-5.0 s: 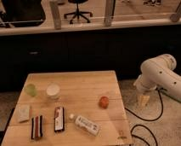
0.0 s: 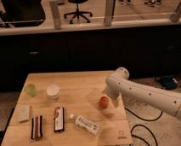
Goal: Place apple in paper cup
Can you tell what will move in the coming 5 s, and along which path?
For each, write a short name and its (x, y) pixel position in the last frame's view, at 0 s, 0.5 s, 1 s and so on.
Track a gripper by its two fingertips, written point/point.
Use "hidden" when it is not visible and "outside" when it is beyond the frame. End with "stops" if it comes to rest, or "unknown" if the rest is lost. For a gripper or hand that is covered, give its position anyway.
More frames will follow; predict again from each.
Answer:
red apple: (104, 102) (100, 100) (97, 98) (93, 95) (89, 93) (86, 91) (82, 89) (79, 86) (75, 84) (71, 82) (68, 80)
robot's right gripper: (114, 105)/(101, 92) (113, 106)/(99, 93) (111, 106)/(99, 94) (109, 105)/(98, 95) (104, 99)/(100, 96) (98, 94)/(96, 93) (91, 90)/(89, 89) (84, 86)/(82, 85) (77, 83)/(76, 82) (72, 81)/(71, 80) (66, 79)/(65, 78)

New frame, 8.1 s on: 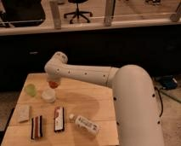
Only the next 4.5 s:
red apple: (54, 83) (54, 83) (51, 85) (50, 86) (49, 87) (49, 88) (48, 92) (46, 94) (47, 94) (48, 94)
robot's right gripper: (51, 82)/(50, 82) (51, 82)/(50, 81) (49, 83)/(47, 83) (48, 86)/(46, 86) (53, 87)/(40, 85) (57, 87)/(36, 84) stops

